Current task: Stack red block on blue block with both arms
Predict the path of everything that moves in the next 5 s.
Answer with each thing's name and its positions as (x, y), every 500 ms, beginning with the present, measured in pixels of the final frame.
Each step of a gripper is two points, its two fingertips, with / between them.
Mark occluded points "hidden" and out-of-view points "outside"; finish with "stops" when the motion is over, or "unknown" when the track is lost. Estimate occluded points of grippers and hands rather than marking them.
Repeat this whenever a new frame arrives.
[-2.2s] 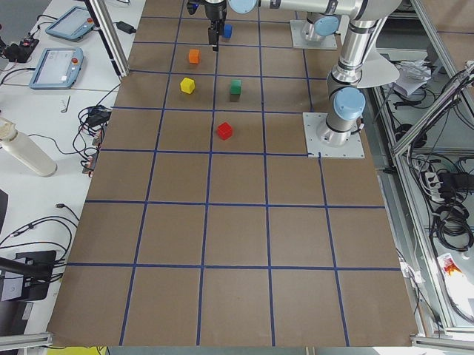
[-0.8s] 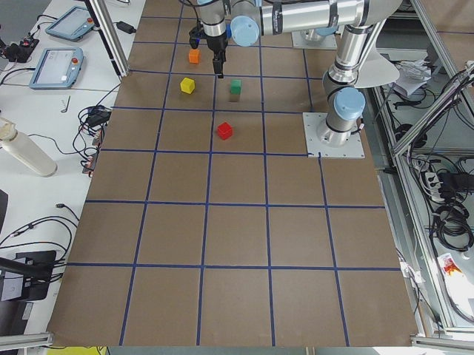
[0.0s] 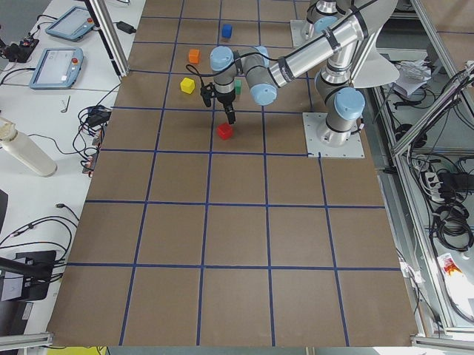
red block: (224, 131) (224, 131) (224, 131) (221, 126) (215, 84) (216, 57) (224, 62) (225, 64) (226, 67) stops
robot's left gripper: (232, 124)/(226, 109) (230, 133)/(223, 118) (228, 136)/(223, 124) (224, 132)/(222, 124) (206, 84)/(206, 76) (219, 57)/(219, 50) (225, 68)/(226, 62) (226, 72)/(227, 65) (219, 66)/(220, 55) (215, 65)/(216, 52) (221, 66)/(223, 52)
robot's right gripper: outside outside outside outside outside outside outside outside outside (222, 5)/outside (220, 43)/(226, 32)

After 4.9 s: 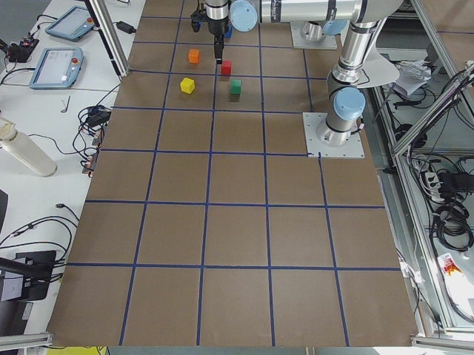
robot's left gripper: (220, 65)/(221, 50) (225, 71)/(228, 56) stops
robot's right gripper: (219, 33)/(225, 22) (222, 59)/(227, 49) (225, 69)/(229, 59) (223, 66)/(226, 60) (219, 41)/(221, 35) (225, 20)/(227, 14) (226, 18)/(227, 12) (225, 20)/(227, 15) (228, 23)/(229, 18) stops

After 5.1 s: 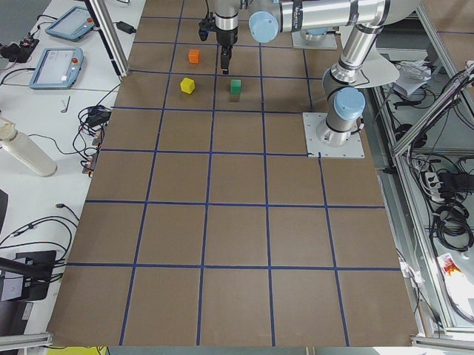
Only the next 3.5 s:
robot's left gripper: (226, 75)/(229, 60) (226, 75)/(228, 60) (225, 73)/(228, 58) (224, 68)/(227, 53) (222, 68)/(226, 53) stops
robot's right gripper: (225, 24)/(227, 19) (225, 24)/(227, 17) (222, 8)/outside outside outside outside stops

